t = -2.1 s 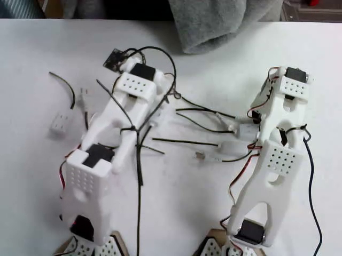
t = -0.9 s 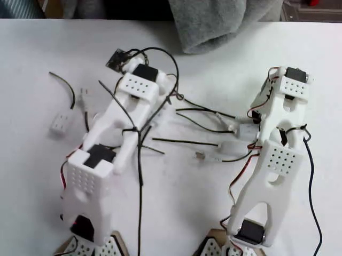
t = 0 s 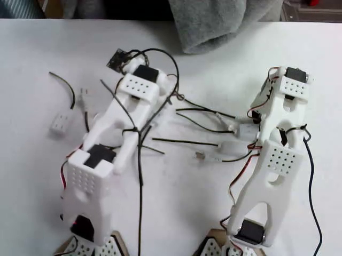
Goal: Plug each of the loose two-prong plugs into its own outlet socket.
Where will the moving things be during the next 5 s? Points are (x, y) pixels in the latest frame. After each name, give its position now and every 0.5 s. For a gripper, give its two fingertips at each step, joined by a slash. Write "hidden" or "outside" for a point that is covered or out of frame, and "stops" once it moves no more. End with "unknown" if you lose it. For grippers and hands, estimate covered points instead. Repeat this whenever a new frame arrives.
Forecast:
white outlet socket with black cord: (162, 115) (162, 115) (162, 115) (162, 115) (159, 115) (150, 118) (130, 133) (128, 133) (121, 135) hidden (111, 127)
white two-prong plug with black cord: (164, 108) (164, 108) (164, 108) (164, 108) (161, 109) (153, 113) (133, 128) (132, 129) (125, 130) hidden (113, 122)
left gripper: (158, 105)/(168, 112) (158, 105)/(168, 112) (158, 105)/(168, 112) (158, 106)/(168, 113) (156, 106)/(166, 113) (148, 109)/(159, 115) (127, 125)/(137, 131) (127, 133)/(138, 138) (118, 136)/(132, 142) (106, 125)/(118, 131) (103, 122)/(116, 128)

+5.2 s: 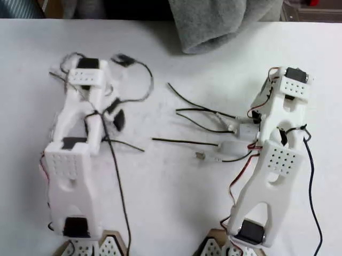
white outlet socket with black cord: (111, 127) (113, 123) (128, 87) (134, 76) (136, 74) stops
white two-prong plug with black cord: (113, 122) (115, 119) hidden hidden (143, 64) stops
white outlet socket with black cord: (62, 122) (62, 122) (62, 122) hidden hidden hidden hidden (60, 122) (60, 120) (50, 110) (71, 105)
left gripper: (105, 126)/(119, 131) (108, 124)/(122, 129) (122, 88)/(133, 93) (112, 72)/(127, 76) (95, 63)/(117, 66) (76, 79)/(100, 82) (56, 101)/(83, 105) (43, 119)/(68, 123) (53, 118)/(69, 123) (45, 108)/(59, 113) (65, 100)/(80, 105)

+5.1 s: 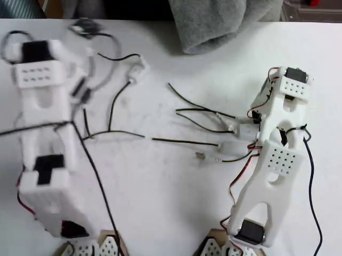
white outlet socket with black cord: (76, 104) (138, 138) (138, 141) (138, 145) stops
white two-prong plug with black cord: hidden (81, 97) (81, 97) (81, 97) (81, 97) (81, 97) (81, 97) (82, 97) (83, 95) (88, 79) (102, 76)
left gripper: (71, 99)/(85, 104) (133, 133)/(146, 139) (116, 118)/(133, 122) (100, 102)/(119, 105) (83, 92)/(103, 93) (70, 95)/(88, 94) (75, 105)/(93, 106) (77, 98)/(92, 98) (78, 94)/(91, 93) (83, 77)/(96, 76) (98, 73)/(111, 74)

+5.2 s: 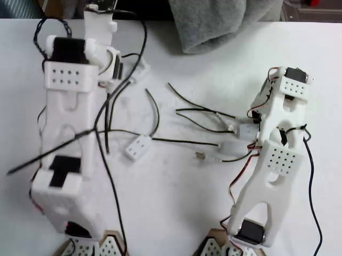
white two-prong plug with black cord: (110, 82) (119, 96) (125, 103) (130, 104) (133, 106) (133, 106) (139, 108) (143, 109) hidden (144, 114) (143, 112)
white two-prong plug with black cord: (225, 122) (225, 122) (225, 122) (225, 122) (224, 124) (218, 125) hidden hidden (217, 125) (217, 125) hidden
left gripper: (105, 78)/(119, 79) (114, 88)/(128, 88) (119, 94)/(135, 95) (121, 97)/(140, 101) (124, 100)/(142, 104) (125, 100)/(143, 104) (131, 103)/(148, 107) (135, 105)/(153, 110) stops
right gripper: (253, 115)/(259, 121) (253, 115)/(259, 121) (253, 115)/(258, 121) (252, 116)/(258, 121) (254, 106)/(260, 111) (245, 81)/(259, 81) (201, 80)/(225, 74) (152, 93)/(172, 85) (125, 107)/(129, 105) (145, 82)/(149, 80) (148, 73)/(152, 71)

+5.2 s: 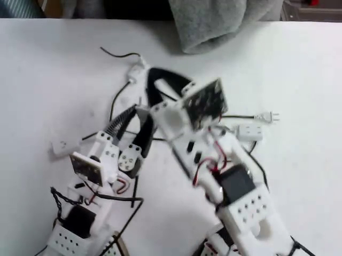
white two-prong plug with black cord: (143, 112) hidden (143, 110) (143, 111) hidden (130, 106) (119, 100) hidden hidden hidden hidden
left gripper: (136, 105)/(151, 111) (137, 107)/(152, 113) (137, 106)/(151, 110) (138, 106)/(151, 110) (135, 105)/(148, 109) (124, 103)/(138, 106) (112, 95)/(127, 98) (111, 102)/(124, 106) (114, 120)/(126, 127) (119, 138)/(130, 145) (122, 149)/(131, 156)
right gripper: (149, 70)/(153, 68) (126, 89)/(130, 86) (158, 74)/(161, 71) (145, 72)/(149, 69) (147, 74)/(151, 72) (200, 59)/(204, 57) (236, 96)/(241, 94) (237, 126)/(243, 123) (235, 129)/(241, 126) stops

